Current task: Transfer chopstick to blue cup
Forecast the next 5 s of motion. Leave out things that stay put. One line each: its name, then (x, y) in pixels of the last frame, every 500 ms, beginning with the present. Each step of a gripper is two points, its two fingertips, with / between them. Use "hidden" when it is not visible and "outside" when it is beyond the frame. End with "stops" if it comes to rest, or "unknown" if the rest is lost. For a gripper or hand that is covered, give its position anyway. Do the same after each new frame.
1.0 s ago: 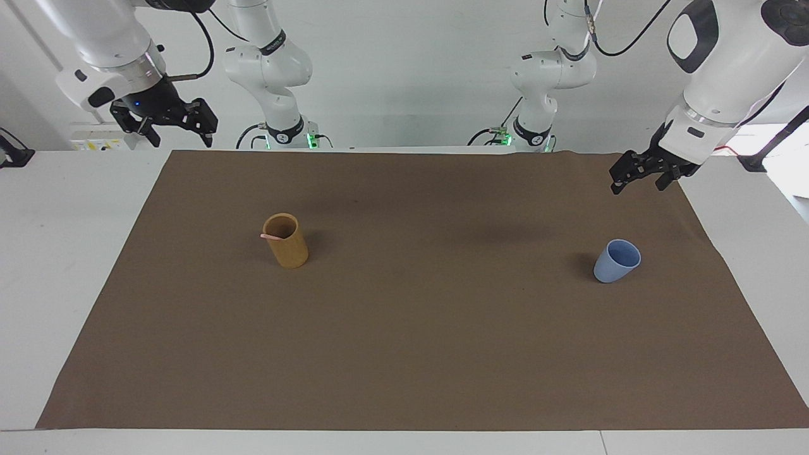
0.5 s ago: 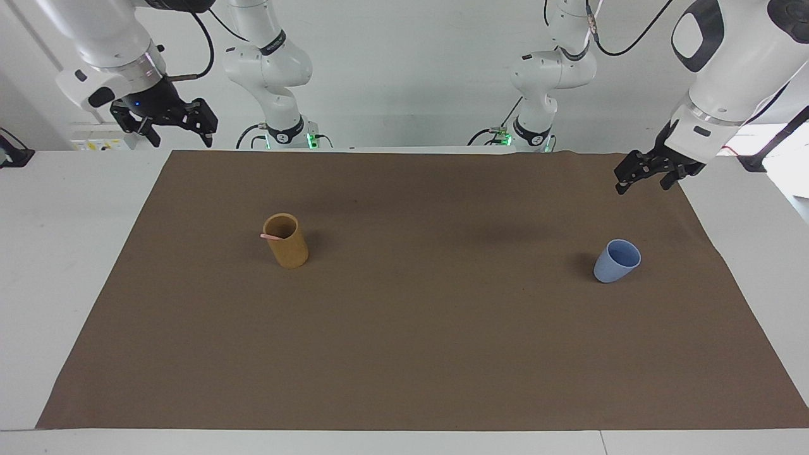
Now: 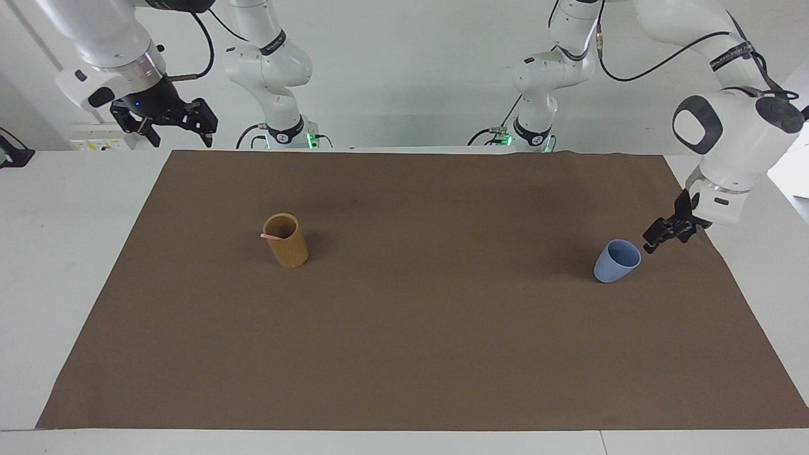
blue cup: (617, 260) (617, 260) (614, 261) (568, 260) (474, 257) (463, 259) stops
pink chopstick: (277, 239) (277, 239) (277, 239) (277, 239) (277, 239) (277, 239) (277, 239) (277, 239) (277, 239) (277, 239) (263, 207)
robot's left gripper: (650, 249)/(682, 239) (632, 255)/(661, 245) (632, 254)/(644, 249) (592, 256)/(593, 255) (480, 248)/(482, 247) (479, 253)/(500, 242) (561, 231)/(589, 215) (635, 205)/(671, 198) stops
robot's right gripper: (160, 144)/(208, 144) (160, 144)/(208, 144) (160, 144)/(208, 144) (160, 144)/(208, 144) (175, 155)/(221, 153) (211, 195)/(254, 190) (234, 226)/(271, 221) (246, 237)/(279, 232) (252, 247)/(277, 243) (263, 247)/(267, 246) (254, 223)/(258, 222)

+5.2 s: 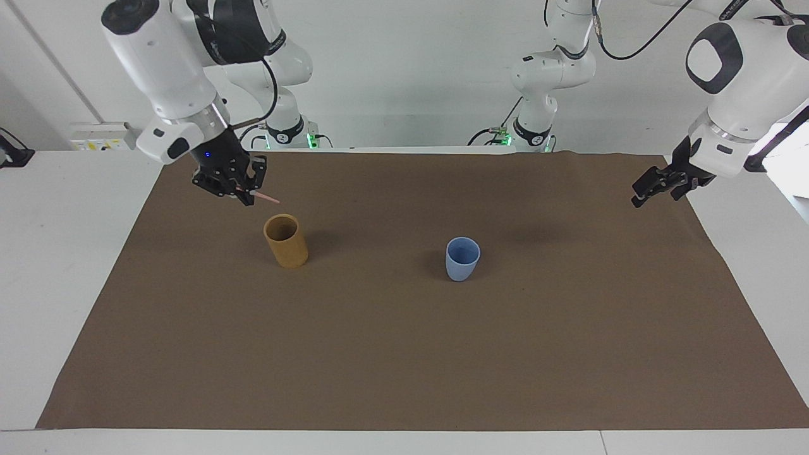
pink chopstick: (258, 195) (287, 162) (373, 181) (448, 202) (456, 218) (464, 233) (459, 256) stops
robot's right gripper: (247, 203)/(251, 203) (281, 170)/(285, 169) (394, 187)/(399, 186) (446, 210)/(450, 209) (459, 229)/(463, 228) (464, 237)/(468, 236) (450, 238)/(473, 234) (332, 201)/(383, 201) (195, 118)/(245, 124) (181, 131)/(226, 131) (186, 130)/(232, 129)

